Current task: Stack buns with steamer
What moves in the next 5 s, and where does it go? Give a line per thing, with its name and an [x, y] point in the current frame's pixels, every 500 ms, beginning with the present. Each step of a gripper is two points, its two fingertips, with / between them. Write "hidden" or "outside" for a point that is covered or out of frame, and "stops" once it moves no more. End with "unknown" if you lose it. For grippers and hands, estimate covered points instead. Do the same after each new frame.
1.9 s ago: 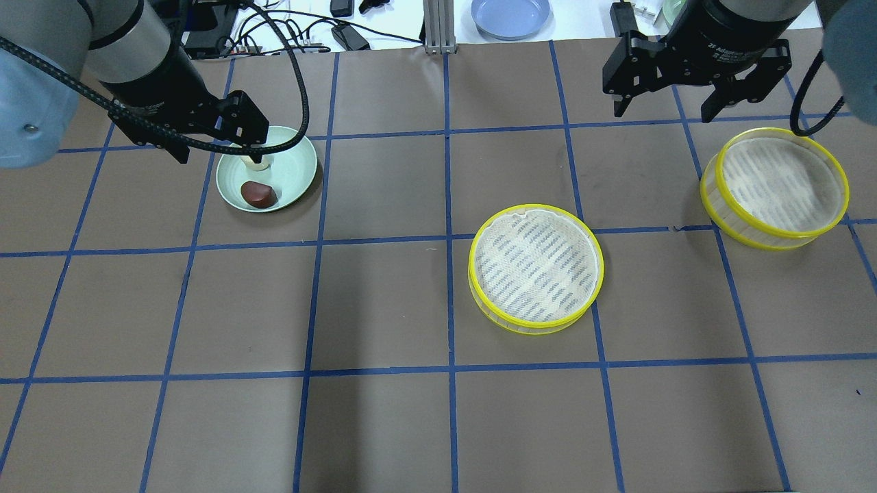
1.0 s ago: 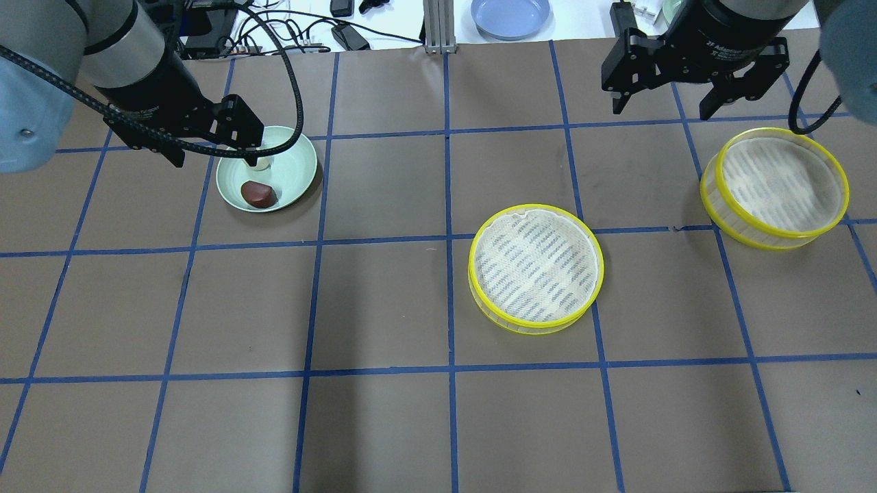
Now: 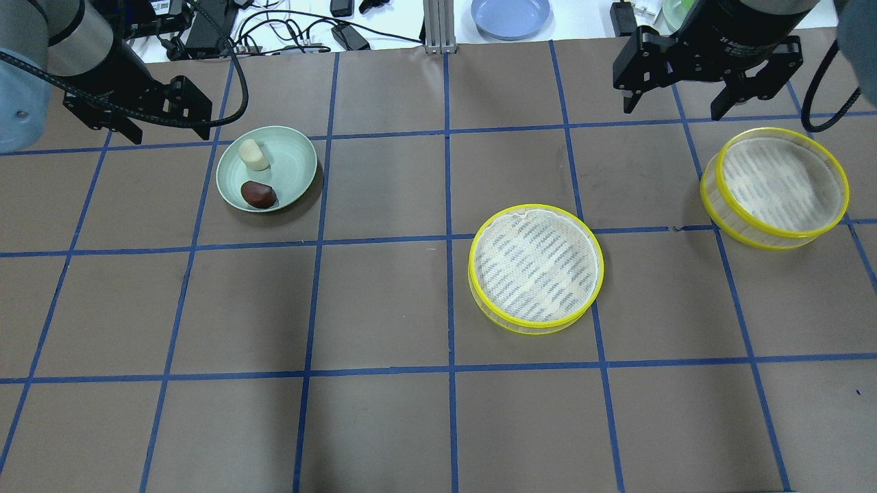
white bun: [254, 155] [254, 155] [254, 155] [254, 155] [255, 153] [268, 142] [297, 128] [425, 165] [493, 240] [495, 245] hidden
yellow-rimmed steamer tray: [774, 188] [774, 188] [774, 188] [774, 188] [775, 190] [783, 202] [791, 209] [796, 204] [763, 212] [702, 220] [658, 226]
robot's left gripper: [145, 140]/[207, 135] [169, 124]/[224, 115] [197, 134]/[245, 122] [219, 146]/[262, 134] [235, 155]/[266, 146] [253, 151]/[261, 148] [293, 126]/[298, 124] [424, 161]/[428, 159] [489, 240]/[493, 239] [490, 259]/[506, 253] [473, 258]/[523, 240]
robot's right gripper: [629, 106]/[709, 114] [695, 93]/[772, 95] [793, 109]/[858, 98] [813, 150]/[863, 139] [827, 181]/[869, 175] [836, 193]/[857, 190] [847, 196]/[852, 196] [864, 188]/[868, 188] [829, 196]/[835, 196] [767, 205]/[773, 205] [721, 221]/[727, 221]

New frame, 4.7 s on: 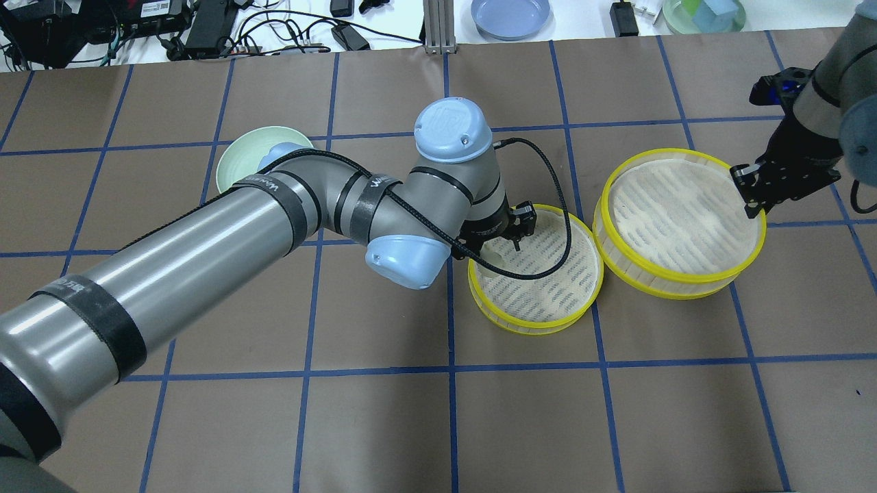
brown bun: hidden hidden [258, 194] [258, 194] [258, 194] [258, 194] [258, 194] [257, 194] [252, 189] [242, 167] [257, 147]
yellow-rimmed steamer tray: [680, 223] [645, 228] [611, 232] [583, 239] [561, 247] [540, 255] [538, 254] [541, 248] [543, 251] stops
robot's left gripper: [482, 258]/[514, 247] [475, 258]/[525, 240] [453, 221]/[505, 202] [342, 168]/[394, 161] [259, 164]/[307, 161] [228, 163]/[271, 168] [235, 177]/[276, 183] [239, 194]/[279, 197] [249, 191]/[268, 192] [241, 163]/[252, 163] [241, 142]/[249, 141]
robot's right gripper: [749, 214]/[755, 213] [708, 221]/[714, 221] [686, 224]/[692, 224] [635, 235]/[640, 235] [612, 246]/[617, 246] [604, 251]/[609, 250] [602, 251]/[607, 250] [606, 238]/[611, 238] [606, 240]/[611, 240] [610, 244]/[615, 244] [599, 233]/[627, 230]

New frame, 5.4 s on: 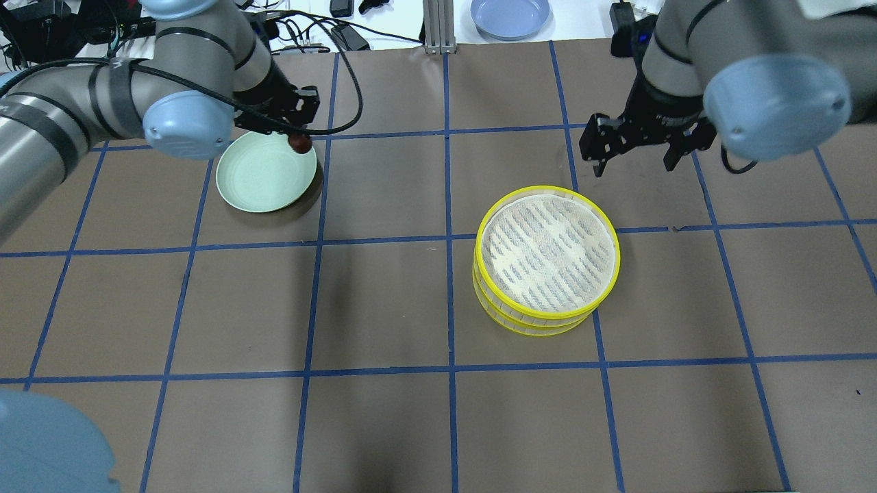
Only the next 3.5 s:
brown bun: [299, 140] [418, 175] [502, 212] [506, 225] stops
robot's left gripper: [296, 137]/[304, 135] [434, 168]/[442, 163] [498, 215]/[507, 210] [499, 257]/[535, 236] [467, 221]/[522, 198] [358, 158]/[417, 150] [235, 147]/[300, 140] [206, 172]/[276, 164]
robot's right gripper: [598, 173]/[663, 169] [624, 105]/[706, 106] [628, 112]/[712, 112] [629, 115]/[711, 116] stops

